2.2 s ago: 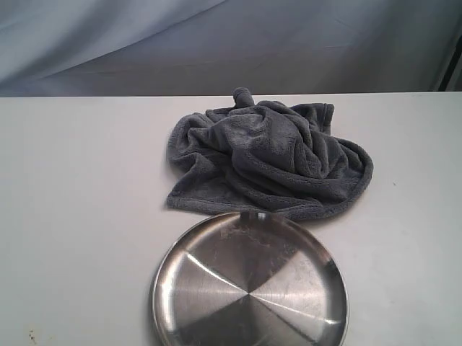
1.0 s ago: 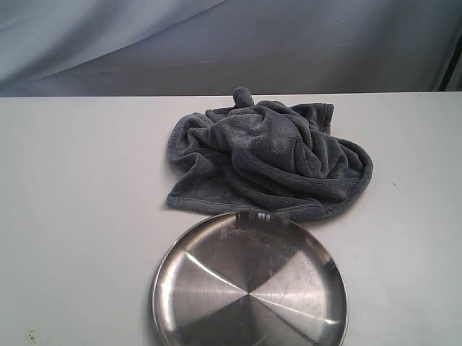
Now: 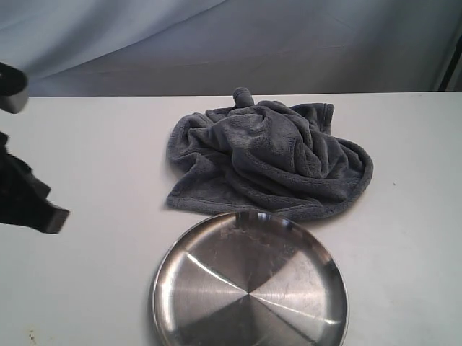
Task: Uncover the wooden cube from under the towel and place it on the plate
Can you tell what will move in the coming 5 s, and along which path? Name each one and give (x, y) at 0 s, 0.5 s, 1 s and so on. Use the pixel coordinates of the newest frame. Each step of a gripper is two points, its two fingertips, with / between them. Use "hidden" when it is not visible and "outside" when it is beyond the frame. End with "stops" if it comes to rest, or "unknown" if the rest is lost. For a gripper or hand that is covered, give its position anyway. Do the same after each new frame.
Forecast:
grey towel: (269, 160) (269, 160) (269, 160) (269, 160) (269, 160) (269, 160) (269, 160) (269, 160) (270, 158) (277, 150) (284, 142)
robot's left gripper: (47, 197)/(48, 197) (195, 170)/(195, 171) (295, 144)/(295, 144) (274, 118)/(275, 118) (256, 182)/(256, 182) (329, 152)/(330, 153) (213, 136)/(216, 136) (186, 166)/(224, 168) (200, 184)/(212, 185) (213, 140)/(215, 140) (255, 74)/(257, 73)

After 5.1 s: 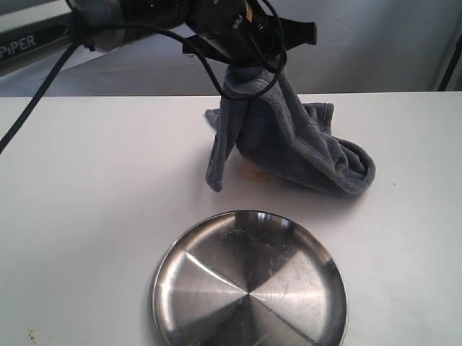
grey towel: (285, 140) (311, 106) (355, 149) (363, 167) (360, 174) (358, 180) stops
robot's left gripper: (266, 64)/(268, 63) outside outside (454, 167)/(460, 168) (409, 186)/(444, 199) (381, 183)/(446, 213) (374, 150)/(443, 180) (286, 121)/(346, 126) (283, 127)/(337, 123) (293, 138)/(342, 132) (305, 159)/(357, 158)

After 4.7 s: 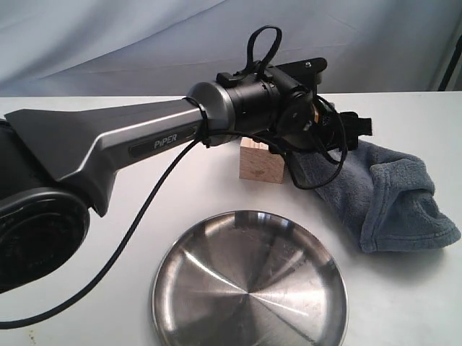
grey towel: (358, 180) (358, 180) (359, 180) (364, 187) (370, 195) (375, 203) stops
robot's left gripper: (302, 148)/(353, 145) (302, 173)/(353, 172) (316, 174)/(345, 174) (341, 173)/(344, 173) (392, 208)/(395, 210) (396, 232)/(405, 237) (373, 201)/(437, 233) (367, 190)/(434, 226) (317, 185)/(373, 212) (341, 195)/(341, 195) (333, 170)/(333, 170)

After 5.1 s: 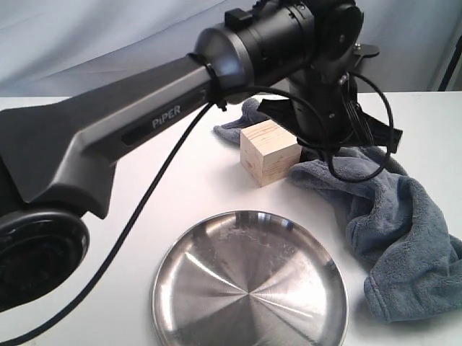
robot's left gripper: (332, 159)/(332, 159) (307, 127)/(307, 127) (283, 112)/(283, 112) (244, 101)/(275, 125) (246, 121)/(285, 157) (245, 115)/(282, 150) (252, 119)/(290, 152) (257, 121)/(297, 152) (242, 122)/(292, 141) (251, 133)/(301, 153) (249, 148)/(300, 164)

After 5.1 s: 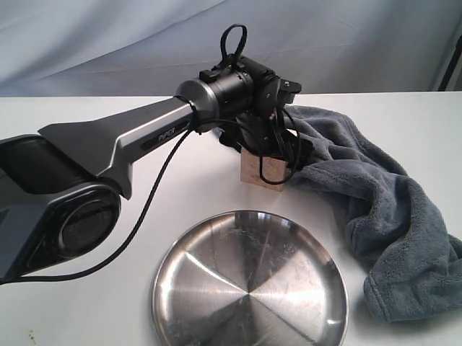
wooden cube: (268, 159) (268, 159) (267, 158) (266, 157) (263, 143) (263, 123) (265, 107) (271, 85) (283, 87) (291, 92) (289, 124)
robot's left gripper: (247, 153)/(298, 170) (249, 154)/(300, 171) (247, 155)/(297, 172) (251, 157)/(292, 170) (246, 137)/(288, 152) (241, 119)/(284, 134) (242, 114)/(288, 128) (250, 83)/(301, 99) (266, 85)/(319, 105) (268, 87)/(322, 104) (285, 95)/(339, 120)

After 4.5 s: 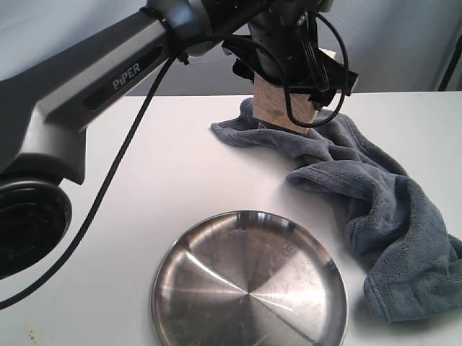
wooden cube: (292, 89) (289, 122) (287, 155) (280, 226) (263, 275) (258, 287) (259, 292) stops
robot's left gripper: (268, 87)/(322, 104) (282, 93)/(335, 119) (280, 143)/(339, 172) (241, 226)/(292, 272) (241, 267)/(286, 321) (239, 286)/(281, 339) (239, 286)/(281, 338) (239, 286)/(281, 338) (239, 284)/(284, 339) (238, 283)/(284, 339) (237, 281)/(287, 342)

